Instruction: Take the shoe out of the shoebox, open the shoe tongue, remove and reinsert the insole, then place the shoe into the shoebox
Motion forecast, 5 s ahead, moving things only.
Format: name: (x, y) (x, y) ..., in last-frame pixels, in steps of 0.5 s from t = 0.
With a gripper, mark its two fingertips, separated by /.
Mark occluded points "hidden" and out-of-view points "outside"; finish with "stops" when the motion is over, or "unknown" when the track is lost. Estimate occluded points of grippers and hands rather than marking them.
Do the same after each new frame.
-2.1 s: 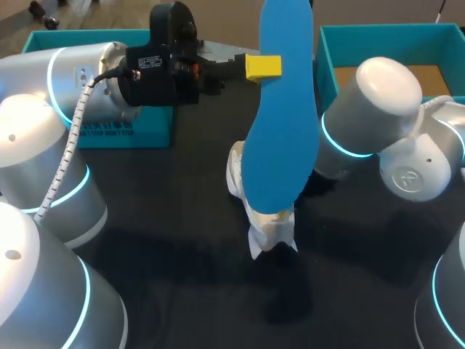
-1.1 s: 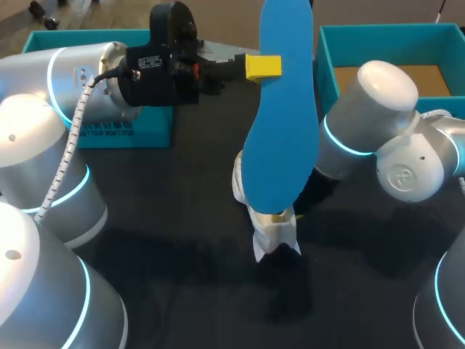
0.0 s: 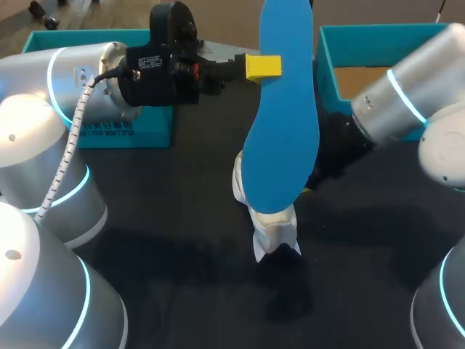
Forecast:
blue and black insole: (282, 106) (282, 106) (282, 106) (271, 103) (259, 100) (239, 92) (231, 97) (229, 118) (232, 121) (234, 126) (234, 121)
robot's left gripper: (282, 66)/(282, 65) (282, 66)/(282, 65) (282, 66)/(282, 65) (270, 66)/(269, 66) (258, 74)/(257, 75) (232, 78)/(231, 80) (223, 91)/(222, 94) (221, 117)/(221, 119) (225, 120)/(224, 122) (227, 128)/(226, 129) (226, 130)/(226, 131)
robot's right gripper: (263, 180)/(291, 191) (268, 183)/(294, 194) (276, 158)/(298, 173) (290, 132)/(307, 155) (310, 128)/(319, 156) (305, 117)/(311, 148) (295, 98)/(301, 133) (293, 88)/(299, 126) (289, 85)/(294, 123) (279, 89)/(285, 127) (267, 94)/(274, 132)

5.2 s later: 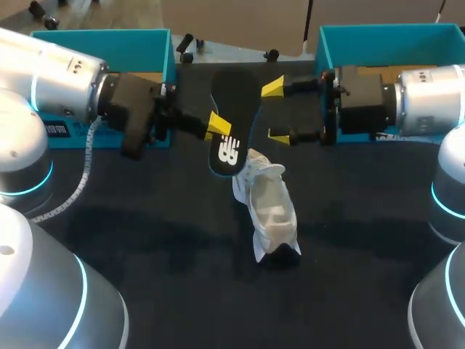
blue and black insole: (234, 119) (245, 124) (248, 125) (248, 126) (250, 130) (249, 139) (245, 145) stops
robot's left gripper: (229, 131)/(228, 133) (241, 140)/(241, 141) (246, 143)/(245, 144) (243, 144)/(239, 153) (235, 129)/(214, 155) (237, 117)/(206, 140) (244, 108)/(205, 127) (251, 100)/(208, 111) (258, 95)/(211, 100) (264, 93)/(216, 97) (267, 81)/(220, 94)
robot's right gripper: (262, 95)/(269, 132) (255, 100)/(258, 119) (254, 105)/(255, 114) (254, 111)/(254, 112) (255, 116)/(256, 118) (255, 123)/(255, 124) (249, 130)/(249, 132) stops

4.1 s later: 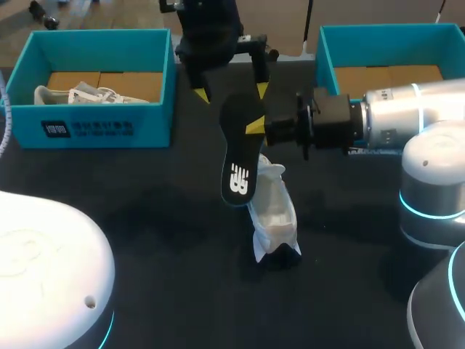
blue and black insole: (242, 147) (244, 147) (246, 146) (251, 143) (256, 137) (254, 134) (247, 133) (241, 133) (239, 135) (239, 143) (235, 159)
robot's left gripper: (259, 94)/(212, 99) (265, 92)/(217, 97) (264, 79)/(218, 94) (251, 77)/(212, 100) (239, 77)/(212, 107) (233, 84)/(220, 112) (237, 95)/(233, 113) (246, 96)/(244, 112) (249, 104)/(248, 111) (249, 114)/(249, 116) (250, 132)/(250, 134)
robot's right gripper: (246, 132)/(246, 134) (246, 133)/(247, 135) (249, 132)/(250, 133) (256, 127)/(256, 128) (261, 120)/(261, 122) (259, 115)/(259, 117) (252, 113)/(252, 115) (244, 116)/(244, 117) (242, 117)/(242, 119) (246, 114)/(247, 129) (263, 126)/(276, 150)

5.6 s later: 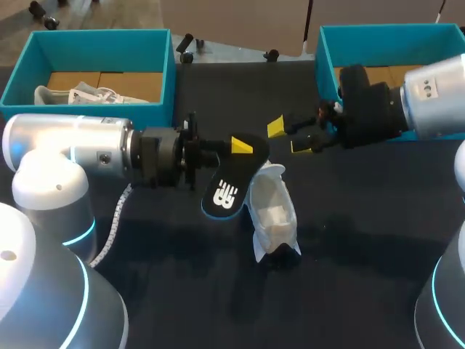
blue and black insole: (236, 174) (237, 178) (242, 180) (242, 178) (244, 178) (249, 190) (254, 201) (254, 206) (259, 205) (264, 205) (271, 208)
robot's left gripper: (252, 153)/(252, 156) (256, 163)/(256, 166) (262, 171)/(262, 174) (263, 171)/(262, 174) (262, 173)/(262, 176) (266, 185)/(266, 188) (270, 199)/(270, 202) (268, 201)/(268, 205) (270, 202)/(270, 205) (275, 201)/(275, 204) (279, 204)/(279, 207)
robot's right gripper: (269, 134)/(291, 147) (271, 154)/(293, 151) (293, 176)/(300, 154) (300, 176)/(297, 149) (309, 190)/(304, 154) (310, 191)/(305, 155) (319, 202)/(315, 165) (320, 212)/(315, 174) (307, 214)/(300, 177) (306, 217)/(299, 182) (308, 218)/(300, 182)

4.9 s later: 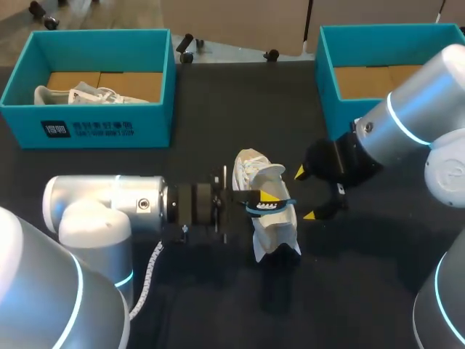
blue and black insole: (270, 206) (272, 215) (274, 217) (274, 217) (273, 214) (275, 215) (273, 224) (273, 220) (274, 221) (274, 220) (272, 210)
robot's left gripper: (279, 203)/(279, 206) (280, 209)/(280, 212) (281, 211)/(281, 214) (281, 212)/(281, 215) (277, 207)/(277, 209) (279, 206)/(279, 209) (280, 196)/(280, 214) (280, 194)/(279, 213) (276, 196)/(275, 218) (269, 206)/(268, 222) (266, 214)/(266, 216)

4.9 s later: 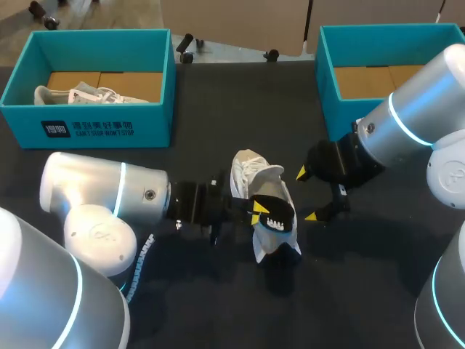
blue and black insole: (272, 211) (270, 206) (270, 205) (270, 205) (271, 203) (271, 202) stops
robot's left gripper: (267, 214)/(267, 217) (263, 206)/(263, 208) (269, 200)/(268, 213) (271, 210)/(270, 218) (270, 212)/(270, 214) (274, 200)/(274, 214) (271, 206)/(270, 222) (267, 213)/(267, 215) (267, 208)/(267, 210) (274, 194)/(271, 214) (275, 209)/(273, 219)

